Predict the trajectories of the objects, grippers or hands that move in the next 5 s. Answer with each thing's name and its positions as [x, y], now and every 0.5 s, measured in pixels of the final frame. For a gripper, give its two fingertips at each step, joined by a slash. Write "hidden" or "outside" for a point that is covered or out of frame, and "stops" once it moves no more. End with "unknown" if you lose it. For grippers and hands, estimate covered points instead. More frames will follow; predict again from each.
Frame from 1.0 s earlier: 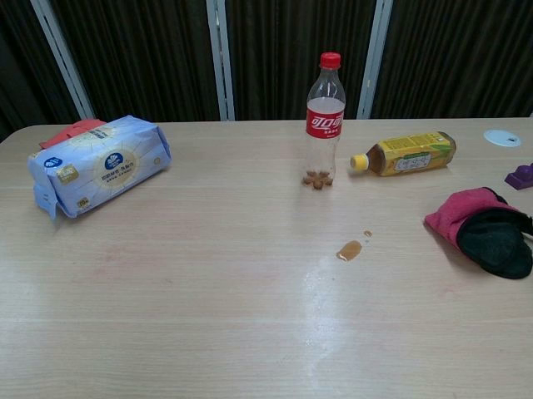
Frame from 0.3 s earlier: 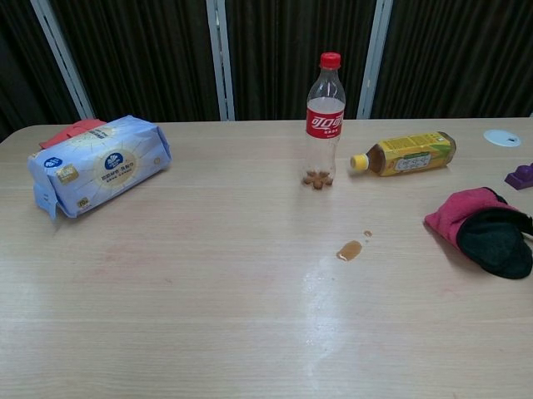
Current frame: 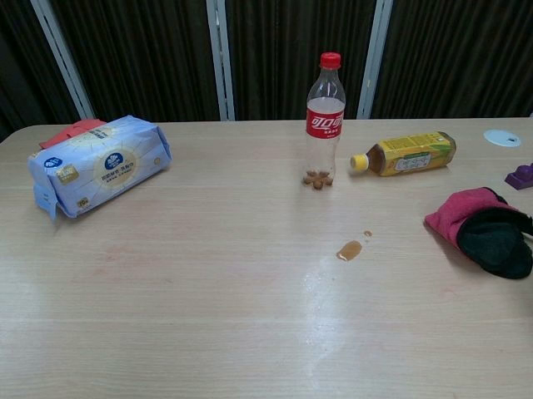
pink and black cloth: [483, 231] [483, 231] [483, 231] [472, 226] [410, 232] [315, 274] [357, 239] [440, 210] [356, 258] [370, 248] [470, 204]
right gripper: outside [464, 162]/[498, 250] [457, 185]/[484, 258] [457, 197]/[477, 240] [400, 212]/[416, 236] [306, 249]/[322, 274] [347, 219]/[361, 242] [431, 191]/[446, 213] [346, 236]/[362, 260] [360, 223]/[378, 249] [469, 159]/[487, 197]

